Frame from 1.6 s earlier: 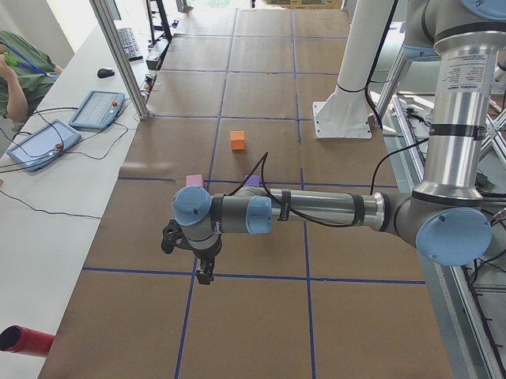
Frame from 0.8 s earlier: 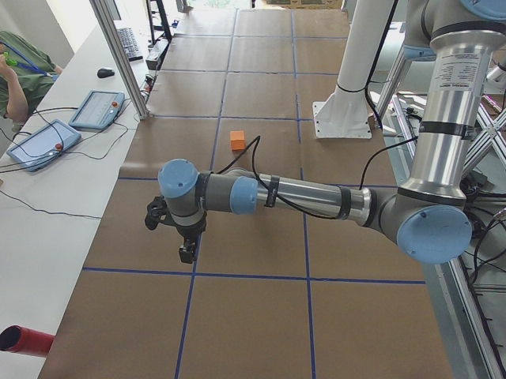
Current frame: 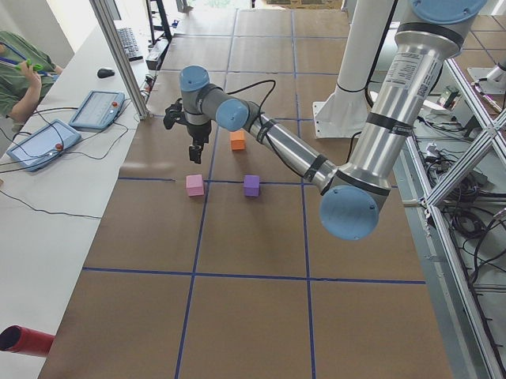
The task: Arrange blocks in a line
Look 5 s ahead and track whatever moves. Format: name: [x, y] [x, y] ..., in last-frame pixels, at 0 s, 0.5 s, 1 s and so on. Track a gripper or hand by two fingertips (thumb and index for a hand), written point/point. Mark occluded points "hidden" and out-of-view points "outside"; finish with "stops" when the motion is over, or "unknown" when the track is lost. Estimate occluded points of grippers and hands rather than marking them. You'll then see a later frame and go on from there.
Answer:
orange block: [237, 141] [237, 141] [237, 141] [237, 141] [237, 141] [237, 141] [237, 140] [234, 137] [232, 135] [229, 142] [224, 154]
black robot gripper: [197, 163]/[195, 159] [212, 154]/[211, 150] [226, 144]/[226, 140] [236, 138]/[236, 133] [237, 140]/[237, 135] [237, 142]/[237, 137] [237, 143]/[237, 137] [236, 141]/[236, 135] [235, 140]/[234, 133] [232, 147]/[231, 140] [227, 159]/[226, 152]
person's hand: [32, 65]/[26, 62] [38, 66]/[32, 62] [44, 68]/[38, 63] [48, 69]/[43, 64] stops

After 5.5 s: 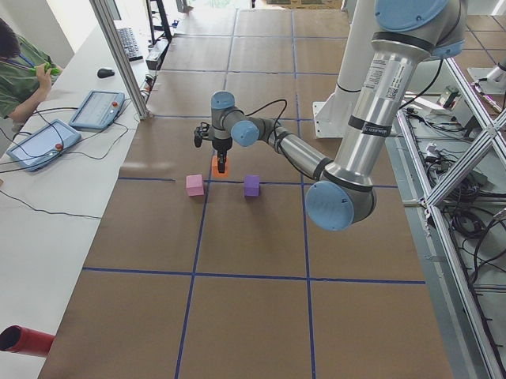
orange block: [220, 167] [219, 175] [221, 180] [222, 183] [224, 184] stops
black robot gripper: [221, 172]/[221, 165] [221, 181]/[221, 173] [221, 185]/[221, 177] [222, 189]/[222, 181] [219, 188]/[219, 181] [216, 186]/[217, 180] [207, 190]/[208, 185] [185, 204]/[187, 199] [178, 226]/[182, 220] [192, 256]/[196, 250] [202, 279]/[206, 274]

